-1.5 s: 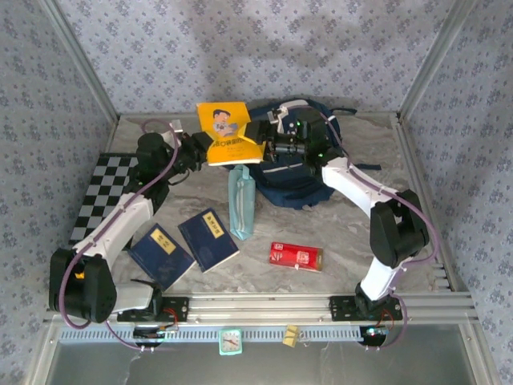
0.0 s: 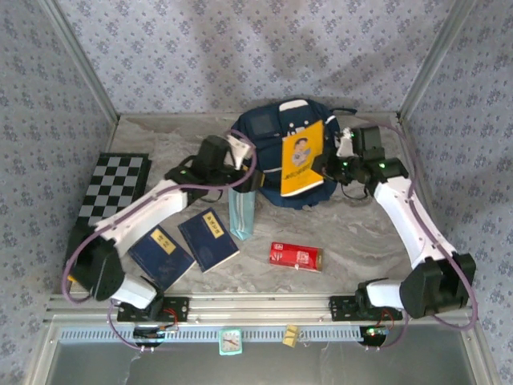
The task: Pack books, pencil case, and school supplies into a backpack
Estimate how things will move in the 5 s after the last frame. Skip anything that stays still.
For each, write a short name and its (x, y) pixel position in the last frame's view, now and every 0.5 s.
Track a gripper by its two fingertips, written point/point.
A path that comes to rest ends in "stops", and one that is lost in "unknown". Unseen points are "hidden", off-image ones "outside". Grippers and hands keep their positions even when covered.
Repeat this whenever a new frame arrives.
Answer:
yellow book: (302, 159) (325, 170) (348, 181) (355, 184) (357, 184) (358, 183) (358, 183) (358, 181) (349, 179) (328, 174) (307, 169)
left gripper: (265, 176)/(261, 186) (283, 180)/(276, 189) (301, 184)/(291, 191) (301, 180)/(291, 187) (299, 179)/(289, 185) (300, 186)/(289, 192) (303, 187)/(292, 191) (300, 181)/(294, 184) (298, 175)/(295, 177) (298, 164)/(295, 166) (298, 154)/(295, 155)
right gripper: (309, 167)/(313, 172) (330, 177)/(333, 182) (351, 188)/(354, 193) (357, 191)/(360, 195) (359, 191)/(362, 195) (361, 190)/(364, 195) (361, 190)/(364, 195) (361, 189)/(364, 194) (353, 186)/(356, 190) (333, 178)/(336, 183) (313, 171)/(317, 175)

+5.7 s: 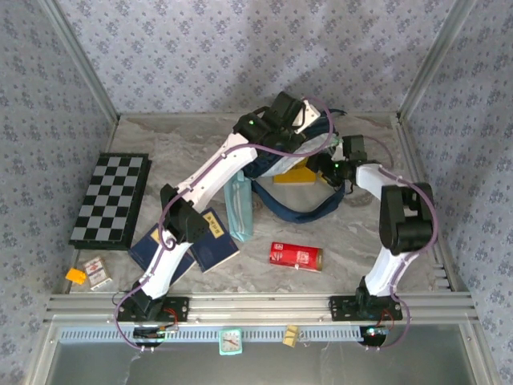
left gripper: (297, 148)/(294, 150) (298, 150)/(295, 152) (292, 147)/(289, 148) (280, 157)/(277, 166) (255, 174)/(251, 187) (212, 202)/(205, 214) (195, 220)/(183, 234) (196, 225)/(184, 239) (198, 225)/(186, 239) (200, 223)/(187, 239) (201, 220)/(186, 240)
right gripper: (305, 164)/(309, 169) (300, 184)/(302, 188) (306, 176)/(308, 180) (312, 183)/(311, 192) (295, 193)/(294, 206) (244, 210)/(245, 224) (219, 219)/(220, 235) (220, 220)/(222, 236) (221, 220)/(222, 236) (218, 221)/(219, 237) (215, 223)/(215, 238)

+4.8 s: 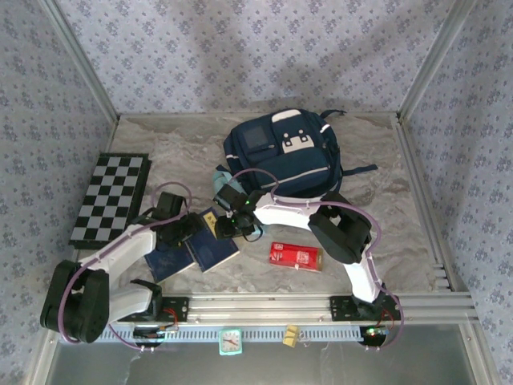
navy book with yellow label: (208, 240) (208, 240) (208, 239) (208, 239) (208, 238) (202, 221) (236, 178) (252, 157) (257, 153) (260, 149) (265, 147)
left gripper: (201, 222)/(188, 239) (202, 219)/(185, 239) (204, 218)/(185, 237) (203, 218)/(185, 237) (203, 218)/(185, 237) (191, 184)/(184, 201) (213, 172)/(209, 182) (236, 166)/(231, 174) (249, 163)/(244, 169) (253, 156)/(249, 161) (257, 154)/(254, 160)
right gripper: (216, 222)/(216, 237) (212, 223)/(213, 239) (210, 223)/(211, 238) (211, 219)/(213, 235) (212, 217)/(216, 233) (210, 209)/(215, 219) (247, 174)/(250, 181) (265, 156)/(268, 161) (272, 154)/(275, 160) (277, 156)/(301, 176) (280, 157)/(297, 172)

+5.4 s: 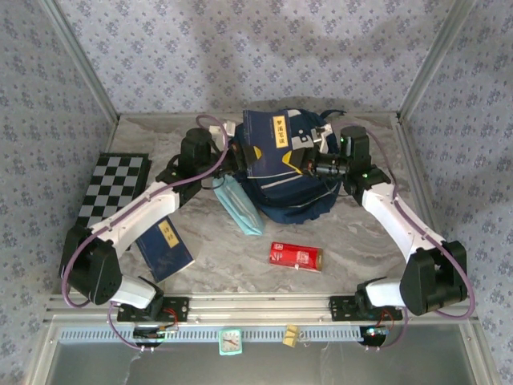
navy book with yellow label: (269, 144) (296, 160) (354, 173) (362, 183) (358, 184) (358, 186) (321, 187) (296, 173) (290, 168) (288, 165) (287, 155)
left gripper: (261, 152)/(257, 160) (270, 162)/(268, 174) (303, 197)/(290, 206) (322, 204)/(311, 212) (310, 198)/(306, 201) (298, 175)/(295, 177) (291, 157)/(288, 158) (292, 154)/(289, 156) stops
right gripper: (282, 158)/(293, 169) (305, 170)/(309, 175) (353, 187)/(357, 192) (361, 194)/(364, 199) (358, 195)/(362, 200) (359, 197)/(363, 201) (327, 195)/(331, 200) (303, 182)/(307, 187) (297, 186)/(301, 191) (295, 190)/(296, 196) (288, 181)/(290, 186)

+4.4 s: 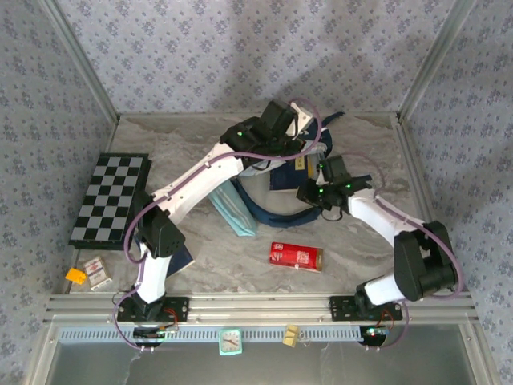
navy book with yellow label: (289, 167) (287, 156) hidden hidden hidden hidden hidden hidden hidden hidden hidden
navy book with yellow label: (164, 249) (164, 249) (164, 249) (164, 249) (164, 249) (164, 249) (167, 245) (178, 233) stops
light blue pencil case: (231, 205) (231, 205) (231, 205) (231, 205) (231, 205) (231, 205) (231, 205) (229, 205) (222, 209) (224, 209) (227, 206)
left gripper: (294, 156)/(291, 157) (295, 156)/(292, 158) (297, 155)/(289, 159) (262, 168)/(258, 184) (174, 197)/(161, 213) (156, 226)/(133, 267) (171, 229)/(148, 270) (184, 221)/(160, 259) (172, 229)/(155, 261) stops
right gripper: (297, 192)/(298, 198) (287, 181)/(288, 186) (300, 185)/(302, 191) (304, 194)/(302, 204) (247, 201)/(248, 213) (229, 202)/(232, 216) (229, 203)/(231, 216) (221, 202)/(224, 216) (196, 208)/(199, 222) (192, 211)/(197, 226) (188, 209)/(193, 225)

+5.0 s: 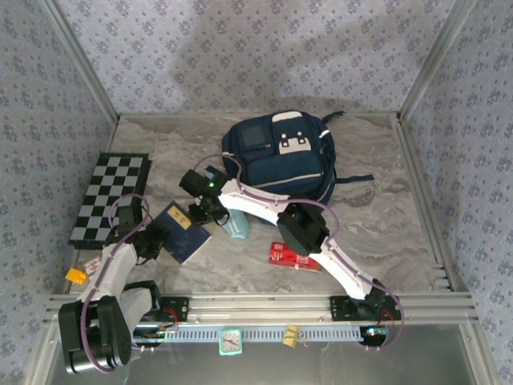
navy book with yellow label: (178, 233) (179, 231) (181, 229) (181, 228) (181, 228) (195, 198) (213, 166) (231, 156) (238, 149) (240, 147) (242, 146)
left gripper: (169, 230)/(155, 258) (170, 229)/(157, 256) (172, 228)/(159, 254) (173, 226)/(159, 252) (174, 226)/(159, 252) (172, 201)/(155, 230) (178, 175)/(160, 205) (214, 165)/(196, 188) (226, 157)/(217, 170) (228, 155)/(221, 166) (230, 154)/(224, 163)
right gripper: (188, 209)/(193, 225) (184, 210)/(189, 225) (180, 211)/(184, 226) (180, 211)/(185, 226) (184, 210)/(189, 225) (201, 189)/(205, 200) (221, 166)/(225, 172) (240, 157)/(243, 162) (247, 152)/(250, 157) (253, 152)/(256, 157) (256, 151)/(262, 159)

